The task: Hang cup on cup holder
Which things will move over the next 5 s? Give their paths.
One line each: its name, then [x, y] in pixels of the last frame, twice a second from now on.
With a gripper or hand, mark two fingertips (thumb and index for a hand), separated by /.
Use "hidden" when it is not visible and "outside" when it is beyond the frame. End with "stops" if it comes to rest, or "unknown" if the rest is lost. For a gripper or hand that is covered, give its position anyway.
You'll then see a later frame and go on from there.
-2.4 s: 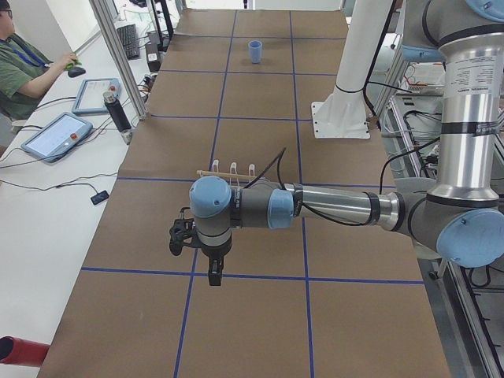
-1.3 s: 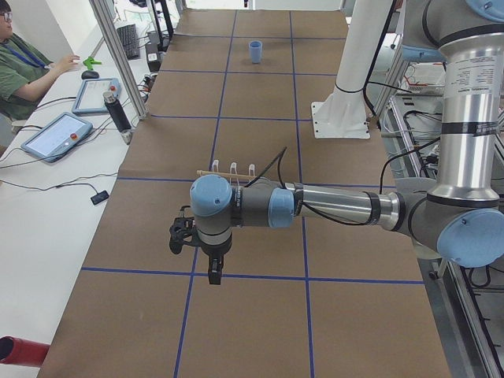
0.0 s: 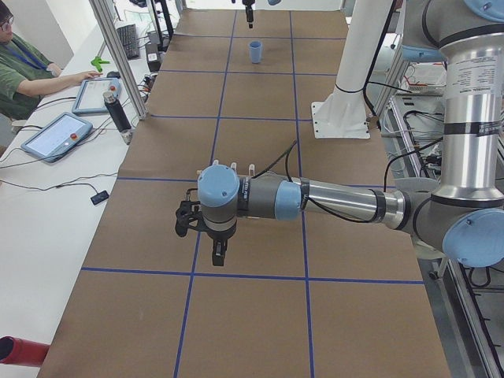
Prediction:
light blue cup: [255, 52] [255, 52] [255, 52] [255, 52] [255, 52] [255, 52] [248, 49] [244, 45] [251, 38] [266, 30] [273, 26]
human hand on the left: [92, 76]/[101, 74] [61, 56]/[65, 53] [39, 41]/[41, 37] [45, 42]/[48, 39] [46, 37]/[48, 32] [44, 27]/[42, 18] [64, 40]/[67, 36] [61, 42]/[65, 39] [51, 40]/[53, 35] [49, 40]/[50, 35] [54, 46]/[56, 42]
human hand on the right: [54, 74]/[58, 76] [48, 74]/[52, 78] [46, 75]/[50, 80] [55, 77]/[58, 82] [59, 78]/[62, 84] [58, 79]/[62, 85] [62, 78]/[65, 84] [60, 79]/[63, 85] [59, 80]/[61, 86] [60, 81]/[62, 87] [62, 77]/[64, 83]
robot's left gripper: [220, 259]/[224, 230] [220, 258]/[224, 229] [220, 257]/[224, 228] [220, 257]/[224, 228] [220, 257]/[224, 228] [219, 257]/[224, 228] [214, 237]/[220, 209] [215, 191]/[216, 166] [224, 138]/[220, 114] [240, 86]/[236, 62] [259, 61]/[257, 37]
robot's right gripper: [250, 28]/[248, 22] [254, 35]/[252, 29] [256, 40]/[254, 35] [256, 44]/[253, 39] [255, 47]/[254, 43] [254, 47]/[254, 47] [250, 44]/[250, 44] [243, 42]/[243, 42] [250, 36]/[250, 37] [265, 33]/[265, 34] [278, 33]/[278, 34]

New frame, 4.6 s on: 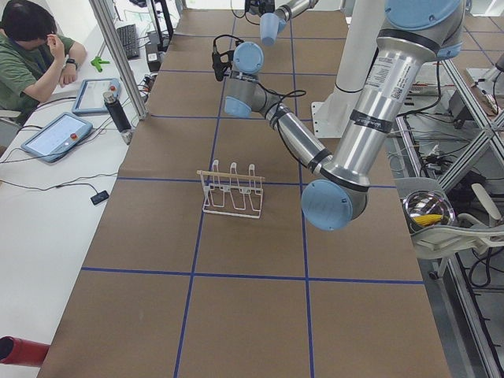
light blue cup: [269, 28] [274, 26] [278, 23] [282, 21] [282, 22] [282, 22] [282, 22] [282, 22] [279, 24] [264, 35] [244, 55]
human hand on the left: [49, 40]/[49, 35] [56, 48]/[58, 43] [62, 56]/[66, 52] [68, 63]/[74, 60] stops
human hand on the right: [60, 81]/[62, 87] [62, 76]/[65, 81] [64, 70]/[67, 75] [66, 65]/[69, 70] stops
robot's left gripper: [243, 79]/[240, 55] [262, 57]/[260, 33] [271, 46]/[267, 24] [276, 44]/[271, 22] [279, 43]/[274, 22] [281, 43]/[276, 21] [283, 39]/[279, 22] [284, 36]/[281, 21] [284, 38]/[281, 23] [270, 48]/[267, 32] [241, 58]/[240, 42]
robot's right gripper: [269, 33]/[269, 34] [279, 33]/[279, 34] [280, 31]/[280, 32] [280, 30]/[280, 31] [280, 31]/[279, 32] [281, 31]/[280, 32] [281, 32]/[281, 33] [281, 28]/[279, 36] [280, 20]/[276, 39] [261, 16]/[255, 31] [230, 15]/[224, 21]

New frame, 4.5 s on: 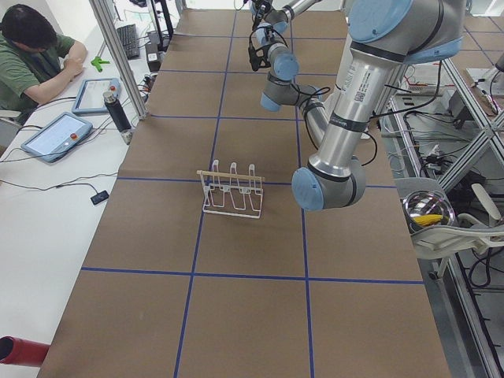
light blue cup: [265, 34] [246, 54] [226, 73] [214, 100] [214, 129] [212, 140] [211, 151] [213, 158] [215, 164] [217, 170] [217, 170]
robot's left gripper: [271, 47]/[269, 32] [242, 58]/[242, 41] [225, 75]/[227, 59] [216, 101]/[219, 89] [215, 127]/[218, 117] [207, 146]/[212, 137] [208, 149]/[213, 139] [208, 152]/[213, 142] [208, 157]/[213, 147] [207, 162]/[213, 148] [202, 169]/[209, 154]
robot's right gripper: [264, 16]/[257, 31] [232, 16]/[226, 22] [210, 15]/[207, 11] [217, 17]/[216, 12] [224, 17]/[223, 9] [231, 18]/[230, 9] stops

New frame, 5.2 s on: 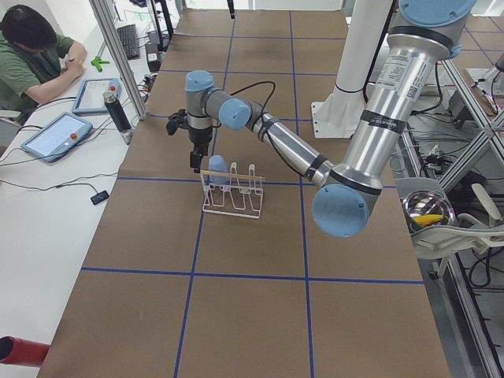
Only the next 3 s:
robot's left gripper: [194, 176]/[202, 160] [180, 215]/[190, 194] [192, 264]/[199, 237] [205, 283]/[211, 254] [203, 279]/[210, 251] stops
robot's right gripper: [233, 19]/[231, 11] [238, 17]/[237, 10] [244, 15]/[244, 8] [248, 13]/[248, 6] [249, 10]/[249, 3] stops

